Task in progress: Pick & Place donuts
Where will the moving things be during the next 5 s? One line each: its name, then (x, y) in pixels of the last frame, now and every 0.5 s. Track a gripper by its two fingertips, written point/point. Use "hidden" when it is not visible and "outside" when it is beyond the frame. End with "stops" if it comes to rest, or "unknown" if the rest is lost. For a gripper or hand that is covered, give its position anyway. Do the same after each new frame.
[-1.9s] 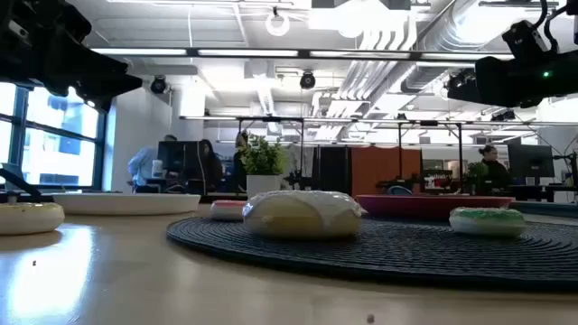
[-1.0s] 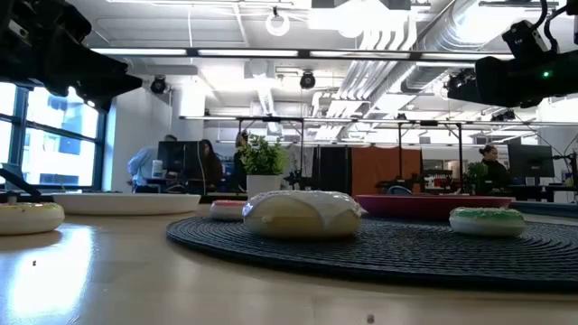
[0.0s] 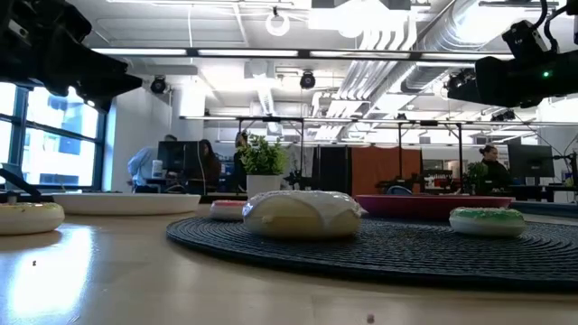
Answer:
robot's left gripper: (140, 82)/(127, 70) (130, 80)/(114, 61) (109, 70)/(85, 42) (104, 75)/(81, 47) (132, 89)/(120, 67) (134, 20)/outside (129, 61)/(120, 43) (152, 87)/(146, 74) (103, 73)/(78, 50) outside outside

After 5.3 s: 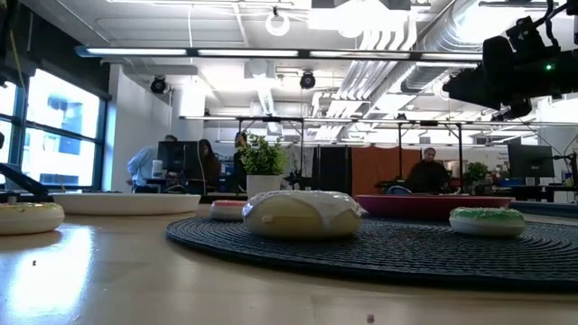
pale green iced donut: hidden hidden (2, 182) (77, 176) (151, 173) (143, 189) (142, 195) stops
small yellow sprinkled donut: (22, 218) (22, 218) (42, 218) (47, 218) stops
robot's left gripper: outside outside outside (97, 125)/(98, 125) (146, 164)/(147, 164) (130, 180)/(136, 180) (147, 160)/(155, 160) (202, 125)/(206, 117) (210, 105)/(210, 94) (232, 108)/(228, 92) (278, 167)/(278, 154)
robot's right gripper: (442, 90)/(448, 96) (442, 90)/(448, 96) (440, 91)/(445, 98) (439, 97)/(444, 104) (439, 100)/(442, 107) (439, 99)/(441, 106) (436, 76)/(433, 86) (405, 73)/(402, 84) (340, 119)/(342, 121) (317, 118)/(320, 119) (319, 122)/(323, 123)

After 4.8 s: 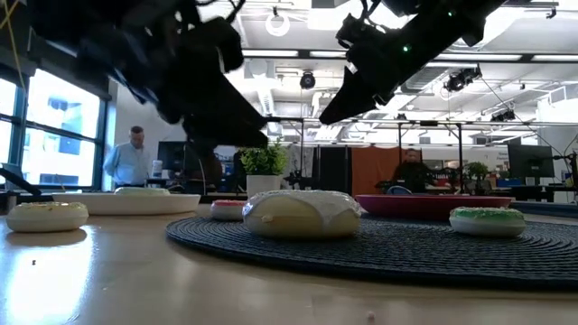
large white iced donut: (303, 215) (315, 215) (261, 162) (208, 109) (174, 120) (153, 175) (150, 188) stops
large pale pink sprinkled donut: hidden hidden hidden (322, 202) (322, 202) (322, 202) (322, 202) (322, 202) (322, 202) (322, 202) (263, 140)
small green iced donut: (488, 222) (494, 222) (497, 222) stops
robot's left gripper: (267, 143)/(266, 129) (301, 194)/(302, 182) (306, 211)/(307, 210) (232, 115)/(232, 115) (144, 124)/(144, 124) (141, 171)/(141, 171) (139, 179)/(143, 180) (154, 131)/(160, 132) (167, 83)/(173, 84) (164, 85)/(169, 86) (161, 66)/(168, 65)
robot's right gripper: (320, 122)/(324, 123) (321, 124)/(324, 125) (322, 124)/(324, 126) (322, 125)/(325, 127) (321, 124)/(324, 126) (318, 120)/(322, 123) (316, 118)/(319, 119) (309, 147)/(315, 147) (321, 201)/(327, 195) (319, 216)/(323, 212) (294, 185)/(294, 185)

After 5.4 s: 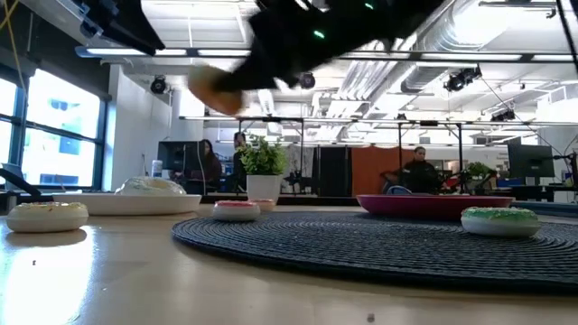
large pale pink sprinkled donut: (215, 89) (117, 148) (118, 163) (118, 172) (117, 180) stops
small red iced donut: (237, 211) (237, 211) (237, 211) (237, 211) (237, 211) (237, 211) (237, 211) (237, 211) (237, 211) (240, 210) (333, 170)
robot's left gripper: (156, 48)/(164, 44) (153, 43)/(161, 38) (153, 45)/(159, 40) (129, 71)/(132, 66) (96, 150)/(100, 149) (92, 168)/(96, 167) (132, 146)/(134, 140) (130, 126)/(123, 113) (133, 125)/(127, 113) stops
robot's right gripper: (212, 89)/(213, 89) (113, 145)/(114, 145) (114, 164)/(116, 162) (112, 172)/(123, 163) (103, 168)/(116, 159) (116, 151)/(128, 140) (241, 69)/(240, 68) (245, 130)/(240, 128) (231, 202)/(232, 198) (236, 214)/(236, 212) (303, 154)/(303, 154)

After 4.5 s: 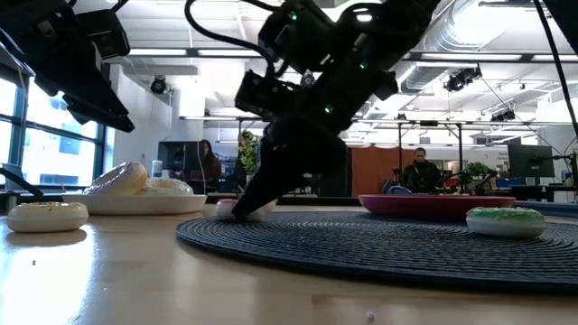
small red iced donut: (240, 210) (333, 170) hidden hidden hidden hidden hidden hidden hidden hidden hidden
small green iced donut: (506, 222) (508, 223) (508, 223) (508, 223) (508, 223) (508, 223) (509, 223) (507, 220) (484, 199) (461, 178) (452, 183)
robot's right gripper: (236, 214)/(236, 212) (303, 154)/(303, 154) (392, 179)/(392, 178) (405, 204)/(406, 203) (405, 209)/(407, 205) (412, 161)/(411, 159) (492, 153)/(471, 160) (515, 224)/(489, 222) (463, 191)/(462, 191) (446, 159)/(446, 158) (447, 200)/(447, 200)

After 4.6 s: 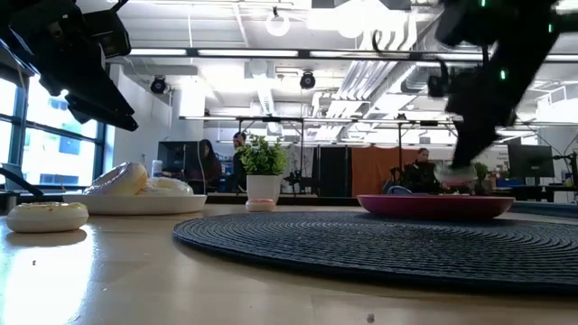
small green iced donut: (456, 174) (451, 186) (446, 197) (441, 196) stops
robot's left gripper: (137, 124)/(133, 112) (137, 124)/(133, 112) (137, 124)/(133, 112) (137, 124)/(133, 112) (139, 122)/(135, 110) (182, 80)/(181, 68) (246, 153)/(252, 148) (264, 198)/(272, 198) (265, 201)/(266, 201) (280, 188)/(280, 188) (266, 192)/(271, 196)
robot's right gripper: (454, 172)/(454, 172) (442, 197)/(443, 197) (441, 199)/(445, 198) (424, 180)/(432, 178) (402, 135)/(406, 142) (475, 101)/(464, 124) (496, 96)/(481, 120) (498, 112)/(483, 131) (501, 125)/(486, 142) stops

